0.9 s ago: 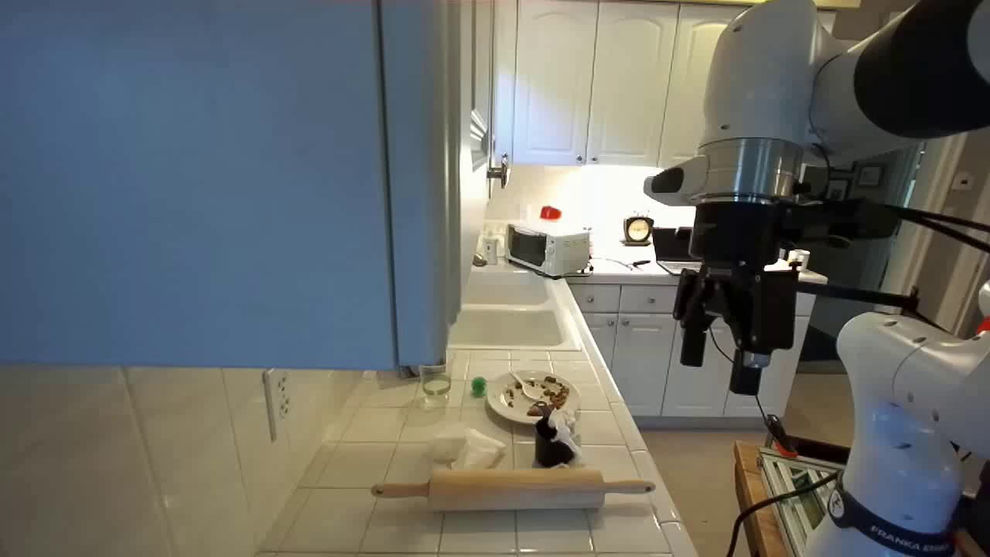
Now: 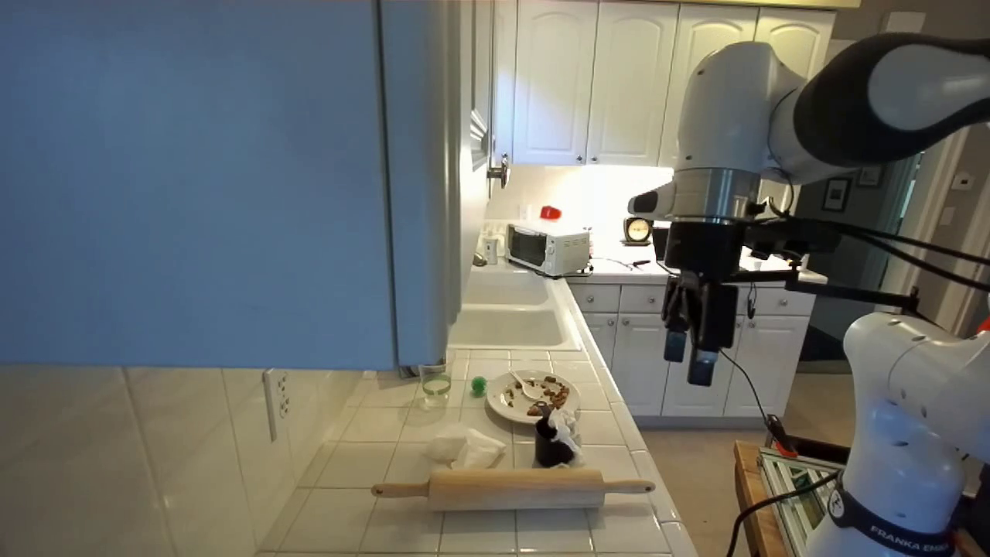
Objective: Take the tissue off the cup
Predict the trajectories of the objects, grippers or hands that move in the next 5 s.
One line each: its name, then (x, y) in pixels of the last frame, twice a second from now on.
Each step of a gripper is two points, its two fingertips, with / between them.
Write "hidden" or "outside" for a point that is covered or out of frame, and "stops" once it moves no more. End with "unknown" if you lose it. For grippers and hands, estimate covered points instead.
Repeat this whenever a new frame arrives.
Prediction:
gripper: (672, 359)/(697, 381) (649, 371)/(639, 385) (644, 372)/(618, 385) (644, 371)/(617, 383) (618, 362)/(586, 375) (589, 373)/(553, 388) (578, 397)/(538, 413) (586, 401)/(546, 417) (583, 406)/(542, 422) (568, 417)/(542, 427) (552, 416)/(550, 416)

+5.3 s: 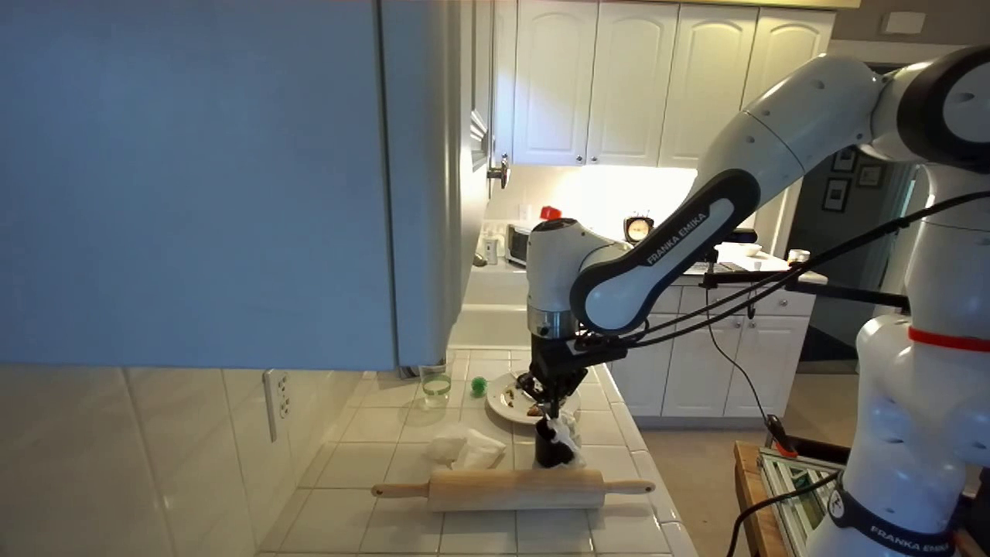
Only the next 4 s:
white tissue: (563, 435) (578, 447) (592, 459) (601, 466) (602, 459) (605, 449) stops
gripper: (552, 414)/(552, 414) (580, 438)/(579, 439) (631, 467)/(630, 467) (631, 463)/(631, 463) (629, 434)/(629, 434) (630, 417)/(630, 417) (624, 397)/(614, 396) (612, 362)/(578, 354) (570, 348)/(530, 331)

